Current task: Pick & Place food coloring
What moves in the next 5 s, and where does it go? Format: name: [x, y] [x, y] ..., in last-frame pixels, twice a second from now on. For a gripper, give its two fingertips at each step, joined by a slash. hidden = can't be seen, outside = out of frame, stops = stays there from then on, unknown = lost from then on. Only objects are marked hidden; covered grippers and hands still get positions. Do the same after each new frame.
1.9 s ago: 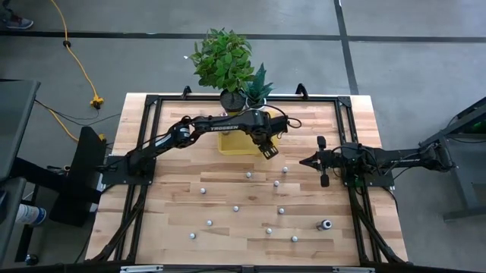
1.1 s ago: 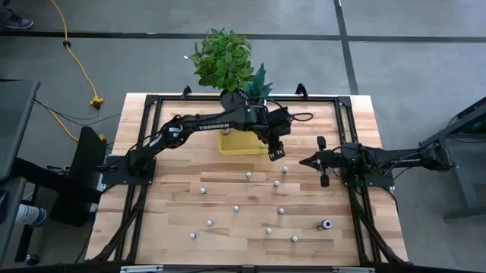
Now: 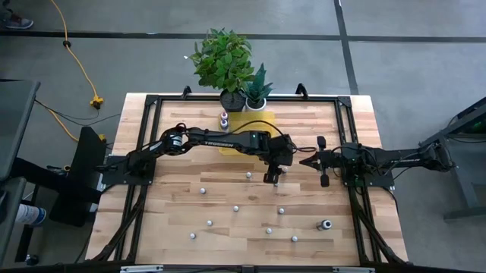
robot's left gripper: [285, 164]/[283, 172] [286, 164]/[284, 172] [288, 166]/[286, 174] [287, 166]/[286, 173] [286, 167]/[286, 169] [286, 154]/[286, 156] [282, 140]/[283, 141] [276, 132]/[277, 133] [261, 127]/[262, 129] [266, 130]/[267, 131] [269, 134]/[270, 135]

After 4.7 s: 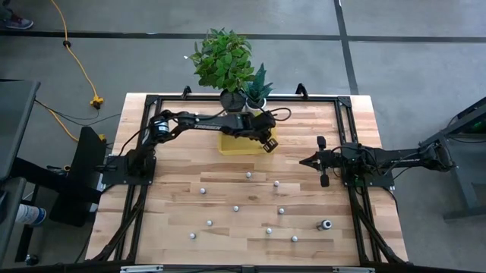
robot's left gripper: [268, 133]/[269, 134] [268, 134]/[269, 135] [268, 135]/[268, 136] [267, 134]/[269, 136] [267, 134]/[269, 137] [278, 127]/[280, 131] [283, 158]/[283, 163] [275, 174]/[274, 178] [279, 175]/[276, 184] [280, 178]/[277, 187] [279, 179]/[277, 188]

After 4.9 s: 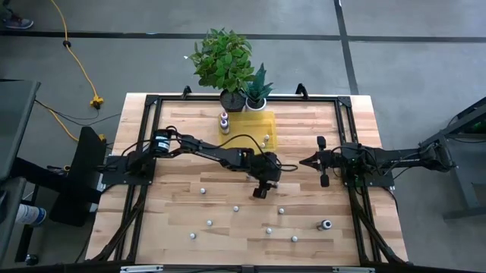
robot's left gripper: [279, 179]/[277, 188] [278, 181]/[277, 185] [278, 182]/[278, 183] [284, 166]/[285, 167] [274, 151]/[275, 152] [261, 132]/[261, 133] [265, 128]/[265, 129] [267, 129]/[267, 130] [267, 129]/[267, 130] [266, 126]/[268, 130] [270, 117]/[272, 123]

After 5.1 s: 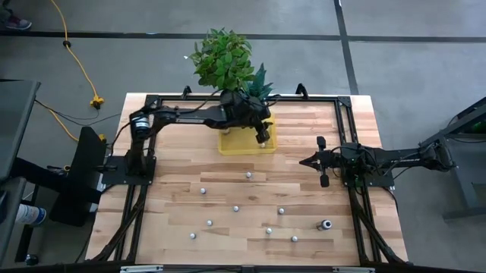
robot's left gripper: [270, 117]/[272, 123] [256, 151]/[255, 158] [249, 163]/[247, 169] [249, 171]/[247, 177] [247, 170]/[245, 176] [249, 169]/[246, 175] [251, 171]/[248, 177] stops

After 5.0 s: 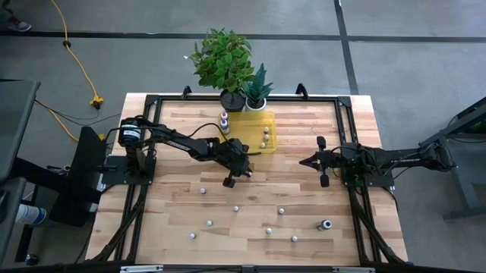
small white-capped food coloring bottle: [249, 174] [247, 175] [243, 172] [239, 159] hidden hidden hidden hidden hidden hidden hidden
robot's left gripper: [251, 173]/[250, 175] [250, 173]/[249, 175] [244, 172]/[243, 175] [242, 156]/[242, 158] [242, 130]/[243, 132] [257, 120]/[258, 121] [259, 121]/[260, 122] [261, 120]/[262, 121] [262, 122]/[263, 123] stops

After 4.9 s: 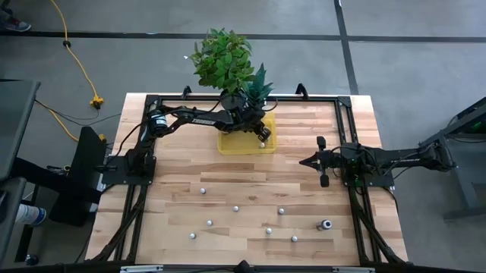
robot's left gripper: [262, 123]/[263, 124] [261, 123]/[264, 126] [262, 117]/[266, 121] [270, 124]/[273, 130] [257, 147]/[257, 154] [227, 163]/[226, 170] [205, 175]/[202, 182] [197, 182]/[193, 189] [200, 184]/[195, 193] [203, 184]/[197, 195] [206, 184]/[201, 195]

